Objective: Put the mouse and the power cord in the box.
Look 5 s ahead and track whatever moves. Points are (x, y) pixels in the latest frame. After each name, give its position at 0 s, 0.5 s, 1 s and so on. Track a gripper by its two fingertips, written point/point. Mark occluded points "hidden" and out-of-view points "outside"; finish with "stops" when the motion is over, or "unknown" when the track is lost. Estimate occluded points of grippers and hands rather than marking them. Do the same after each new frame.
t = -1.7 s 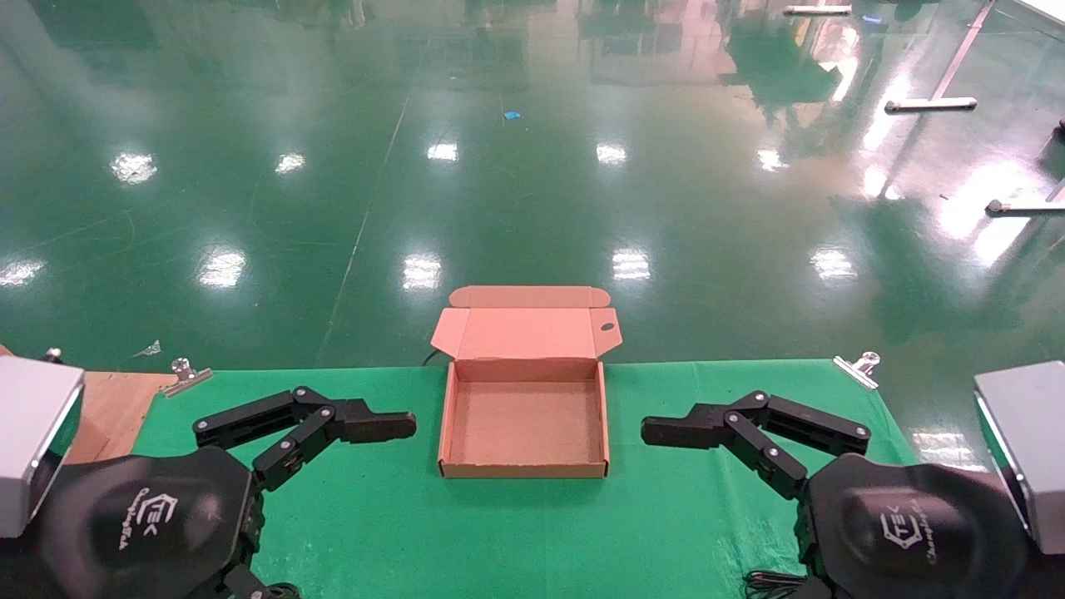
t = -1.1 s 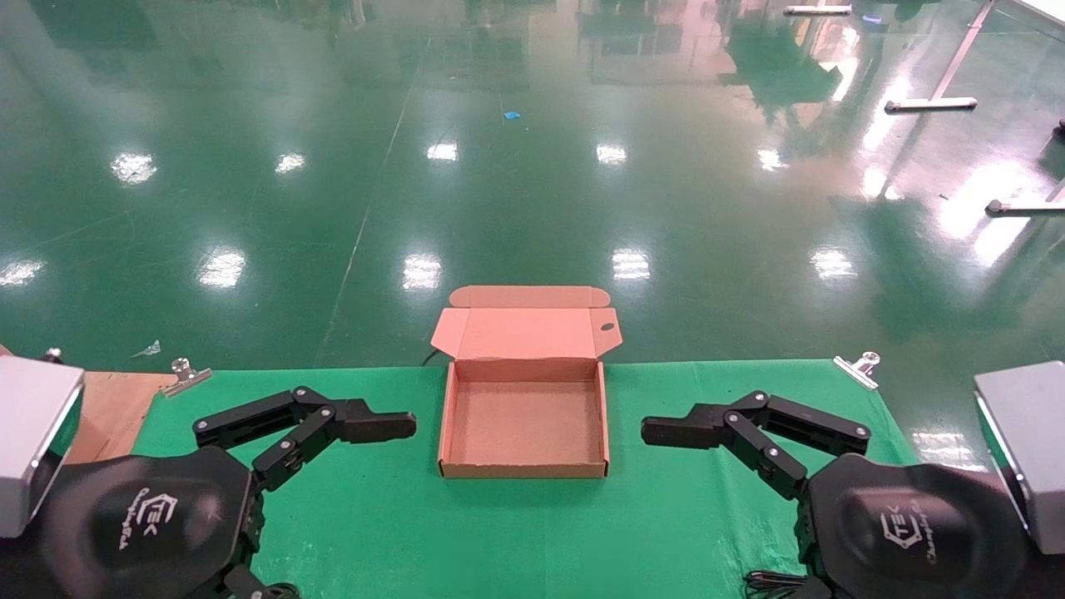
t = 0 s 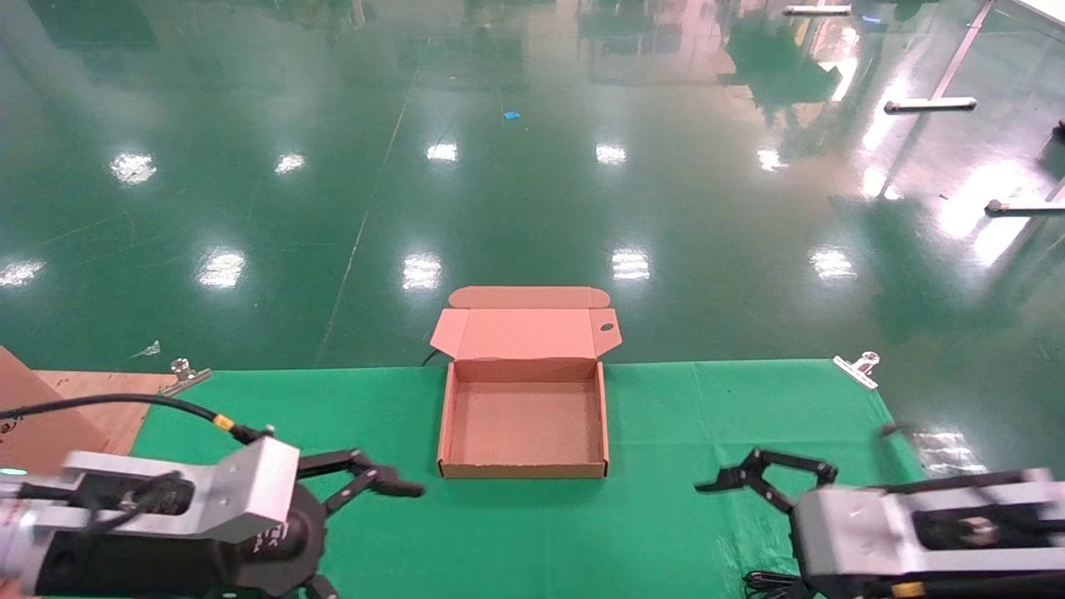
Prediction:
black bundled power cord: (246, 597) (246, 597) (246, 597) (246, 597) hidden hidden hidden (248, 550) (310, 425) (397, 324) (429, 285)
black wired mouse: (948, 597) (948, 597) (948, 597) (948, 597) (948, 597) (948, 597) (948, 597) (891, 564) (748, 458) (613, 356) (598, 356)
robot's left gripper: outside/(411, 507) outside/(312, 555) outside/(250, 563) outside/(242, 571) outside/(240, 580) outside/(238, 592) outside (238, 566)/(246, 545) (300, 446)/(307, 428) (383, 325)/(387, 308) (416, 296)/(419, 279)
robot's right gripper: outside/(704, 526) outside/(761, 537) outside/(777, 543) outside/(783, 548) outside/(781, 552) outside/(781, 566) outside/(785, 584) (770, 538)/(767, 532) (713, 417)/(711, 411) (627, 323)/(625, 317) (592, 301)/(590, 296)

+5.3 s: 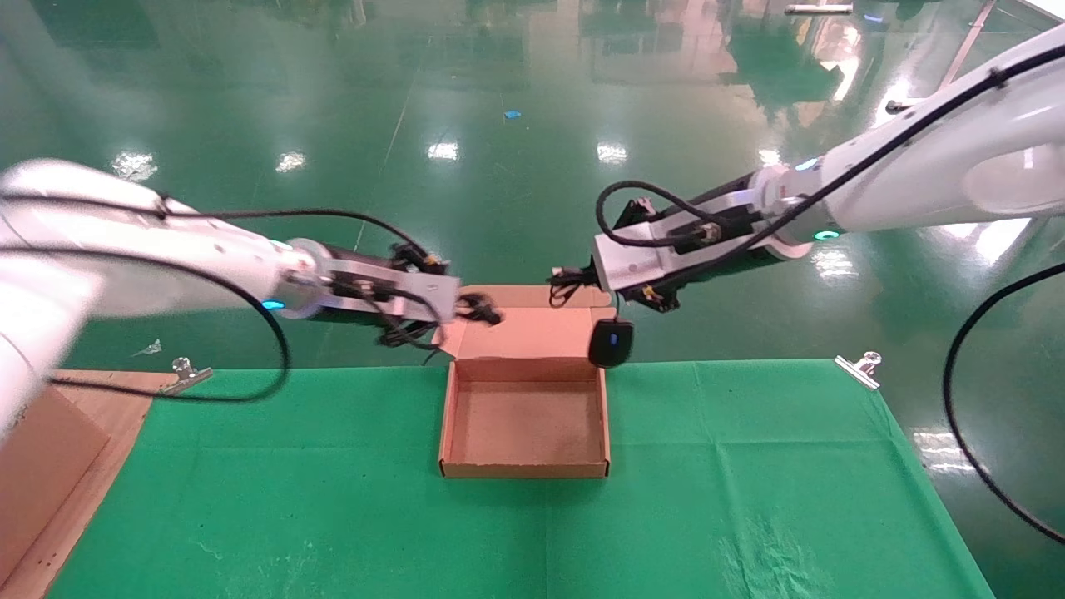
black bundled power cord: (448, 310) (541, 391) (517, 393) (528, 403) (536, 411) stops
black wired mouse: (611, 343) (611, 409) (651, 406) (617, 404) (585, 406) (558, 424) (548, 433) stops
robot's left gripper: (448, 310)/(451, 294) (518, 368)/(520, 353) (509, 385)/(512, 370) (516, 387)/(519, 365) (458, 359)/(456, 320) (401, 365)/(394, 313) (399, 365)/(391, 311) (411, 371)/(401, 316) (455, 384)/(431, 328) (472, 385)/(441, 323) (454, 424)/(429, 340)
robot's right gripper: (594, 301)/(592, 295) (619, 336)/(617, 330) (631, 360)/(629, 354) (613, 362)/(611, 357) (563, 347)/(561, 341) (516, 360)/(515, 354) (516, 381)/(514, 374) (517, 396)/(511, 372) (510, 446)/(513, 388) (524, 474)/(541, 393) (571, 515)/(589, 411)

